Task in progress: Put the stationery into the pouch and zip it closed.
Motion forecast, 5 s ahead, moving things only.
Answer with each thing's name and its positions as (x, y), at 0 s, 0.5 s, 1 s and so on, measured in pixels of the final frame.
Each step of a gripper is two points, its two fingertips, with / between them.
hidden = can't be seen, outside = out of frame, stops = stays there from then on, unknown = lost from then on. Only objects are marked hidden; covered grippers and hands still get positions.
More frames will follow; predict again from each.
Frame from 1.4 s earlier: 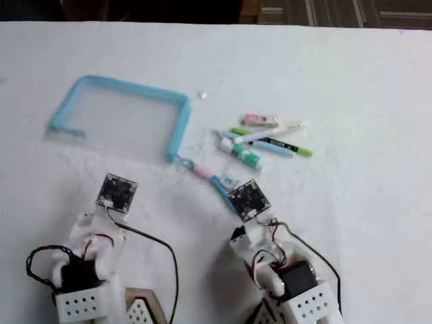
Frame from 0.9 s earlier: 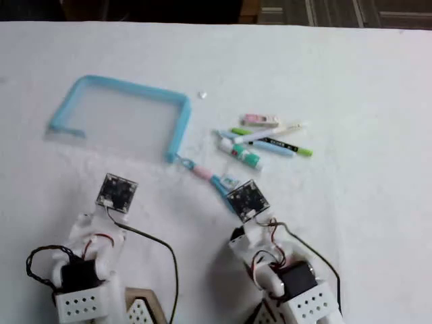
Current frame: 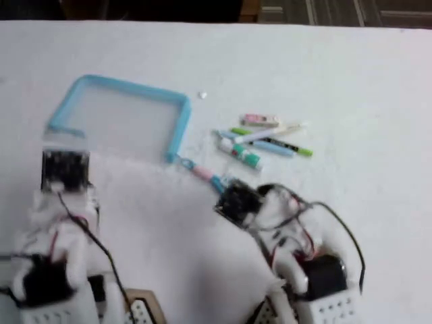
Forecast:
clear pouch with blue zipper: (119, 119) (119, 119) (119, 119) (120, 120) (120, 121) (126, 123) (132, 124) (134, 125) (131, 123) (132, 125) (134, 128)
left gripper: (71, 184)/(82, 184) (73, 167)/(85, 167) (75, 150)/(89, 151) (76, 143)/(90, 144) (76, 143)/(90, 144) (65, 140)/(103, 143) (54, 137)/(116, 141) (54, 134)/(127, 140) (71, 132)/(137, 139) (84, 138)/(119, 150) (36, 143)/(68, 150)
right gripper: (238, 213)/(251, 197) (213, 192)/(225, 175) (187, 171)/(199, 152) (177, 160)/(186, 146) (177, 157)/(182, 151) (160, 149)/(165, 142) (144, 141)/(148, 133) (136, 134)/(140, 126) (141, 129)/(145, 121) (144, 130)/(159, 108) (145, 158)/(157, 133)

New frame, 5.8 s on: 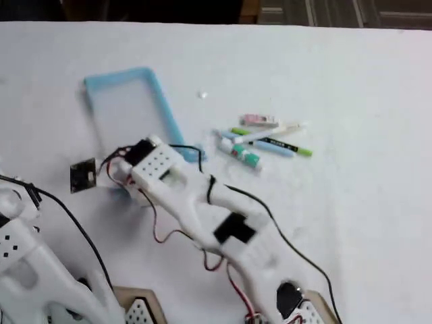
clear pouch with blue zipper: (135, 128) (148, 121) (160, 114) (154, 139) (137, 171) (133, 148) (132, 150) (131, 152) (128, 152) (122, 146) (118, 143)
left gripper: (7, 179)/(28, 174) (7, 179)/(28, 174) (7, 179)/(28, 174) (8, 164)/(49, 156) (10, 144)/(77, 126) (13, 142)/(80, 106) (25, 142)/(88, 115) (37, 142)/(97, 123) (50, 140)/(100, 129) (61, 133)/(84, 128) (66, 128)/(73, 127)
right gripper: (134, 193)/(137, 186) (138, 166)/(142, 159) (142, 139)/(146, 132) (142, 121)/(147, 113) (140, 111)/(146, 103) (142, 112)/(147, 103) (143, 114)/(149, 105) (145, 116)/(150, 108) (151, 115)/(156, 107) (176, 102)/(180, 94) (207, 116)/(215, 102)

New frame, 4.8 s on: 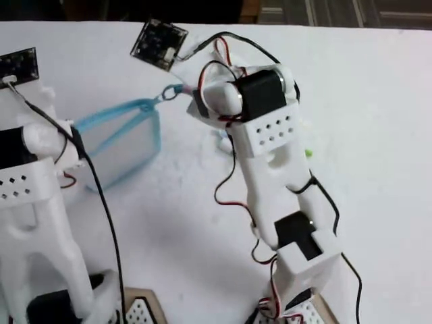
light blue pen: (255, 143) (255, 143) hidden (257, 140) hidden (238, 122) (215, 69) (278, 111) (220, 114) hidden hidden
green and white glue stick: (241, 154) (241, 154) hidden (243, 157) (238, 168) (226, 191) (216, 201) (214, 203) (214, 203) hidden hidden
left gripper: (67, 128)/(74, 127) (65, 128)/(72, 127) (62, 137)/(70, 136) (62, 137)/(70, 136) (62, 137)/(70, 136) (62, 137)/(70, 136) (62, 137)/(70, 136) (66, 138)/(73, 137) (70, 138)/(76, 137) stops
right gripper: (191, 94)/(195, 87) (232, 150)/(244, 125) (224, 148)/(238, 127) (225, 143)/(236, 127) (224, 135)/(231, 128) (216, 111)/(224, 104) (198, 62)/(215, 53) (257, 108)/(283, 95) (216, 94)/(237, 91) (178, 100)/(202, 92) (147, 115)/(178, 100)

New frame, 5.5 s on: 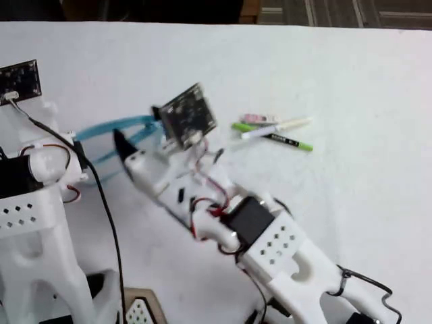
white and lavender pen: (276, 128) (276, 128) (276, 128) (270, 122) (264, 116) (240, 78) (188, 64) (184, 117) (202, 166) (157, 106) (135, 96)
green and black marker: (272, 136) (272, 136) (272, 136) (271, 141) (269, 146) (269, 148) hidden hidden (269, 148) stops
pink and white eraser: (261, 120) (261, 120) (261, 120) (259, 116) (258, 112) (257, 111) hidden hidden (257, 111) hidden (257, 111)
right gripper: (115, 130)/(154, 107) (246, 125)/(277, 108) (261, 138)/(274, 120) (257, 127)/(267, 114) (254, 116)/(261, 108) (231, 78)/(241, 71) (181, 59)/(197, 56) (178, 111)/(195, 108) (196, 165)/(213, 158) (152, 104)/(168, 99) (130, 93)/(145, 89)

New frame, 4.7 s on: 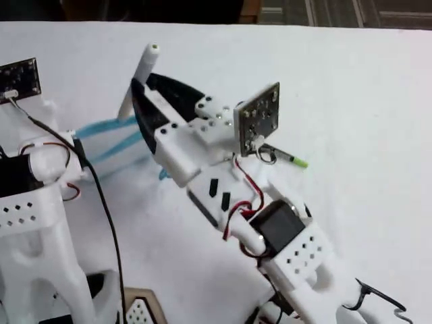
white and lavender pen: (138, 82) (132, 105) hidden hidden hidden hidden hidden hidden hidden hidden hidden
green and black marker: (269, 148) (269, 148) (269, 148) (269, 148) hidden hidden hidden (246, 160) (202, 136) (134, 96) (117, 121)
right gripper: (134, 80)/(151, 76) (128, 103)/(142, 99) (180, 119)/(196, 107) (233, 135)/(251, 116) (242, 144)/(258, 125) (244, 145)/(253, 132) (243, 144)/(249, 136) (230, 154)/(238, 147) (188, 129)/(203, 124) (117, 86)/(138, 80) (99, 107)/(123, 91)

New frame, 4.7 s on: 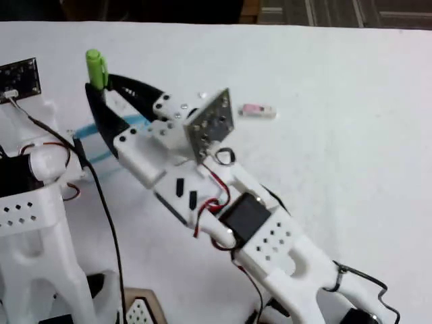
clear pouch with blue zipper: (119, 146) (119, 146) (119, 146) (120, 148) (123, 155) (122, 152) (121, 149) stops
green and black marker: (104, 93) (125, 140) hidden hidden (118, 160) (118, 158) (118, 155) stops
green and white glue stick: hidden (214, 203) (214, 203) (214, 203) hidden hidden hidden (206, 211) (174, 254) (149, 288) (149, 288)
right gripper: (87, 84)/(107, 77) (107, 122)/(133, 100) (146, 82)/(203, 53) (216, 145)/(240, 124) (189, 197)/(206, 178) (194, 199)/(209, 181) (199, 200)/(212, 185) (207, 198)/(220, 185) (229, 185)/(246, 171) (253, 168)/(275, 156) (256, 115)/(281, 127)

